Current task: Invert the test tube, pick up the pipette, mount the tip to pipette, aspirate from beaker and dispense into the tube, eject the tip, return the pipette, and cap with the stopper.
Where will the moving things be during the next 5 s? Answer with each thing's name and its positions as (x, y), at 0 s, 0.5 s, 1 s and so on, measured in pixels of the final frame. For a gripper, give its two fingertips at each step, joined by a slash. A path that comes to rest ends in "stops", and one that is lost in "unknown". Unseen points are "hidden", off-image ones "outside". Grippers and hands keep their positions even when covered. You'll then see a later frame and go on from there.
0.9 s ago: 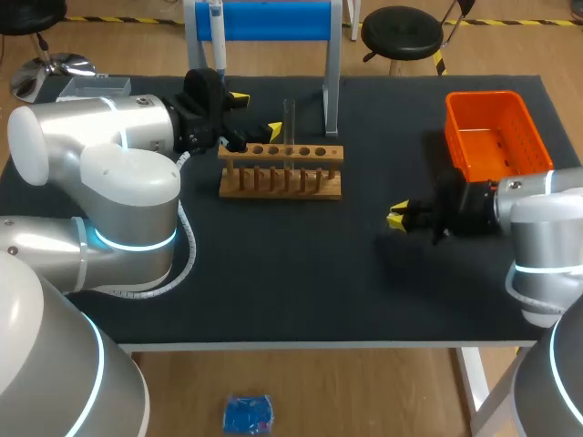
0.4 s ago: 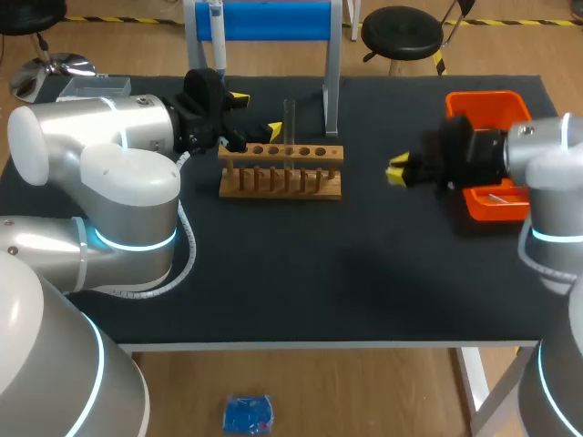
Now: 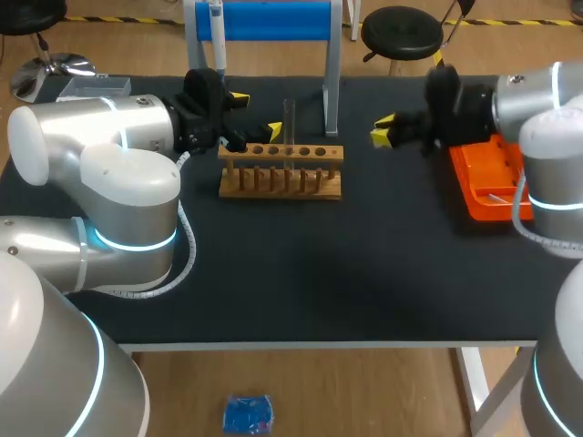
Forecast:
small white stopper: (376, 130) (375, 127) (367, 123) (328, 98) (300, 91) (292, 89) (288, 90) (288, 95) stops
robot's right gripper: (370, 137)/(372, 131) (369, 135)/(371, 129) (362, 130)/(364, 124) (322, 104)/(324, 98) (294, 95)/(296, 90) (283, 90)/(285, 84) (280, 94)/(282, 88) (281, 99)/(283, 94) (281, 104)/(283, 99) (282, 106)/(284, 100) (277, 104)/(288, 81)

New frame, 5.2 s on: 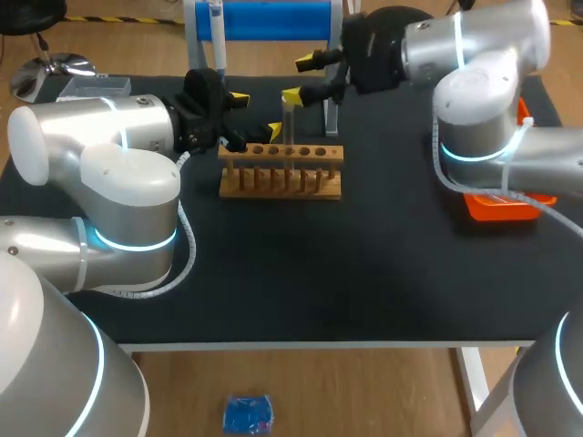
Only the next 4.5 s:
robot's right gripper: (281, 95)/(292, 69) (292, 88)/(296, 60) (293, 85)/(292, 70) (286, 80)/(286, 80) (284, 89)/(284, 88) (284, 93)/(284, 93) (284, 96)/(284, 96) (284, 97)/(284, 97) (284, 97)/(284, 97) (284, 90)/(284, 90)

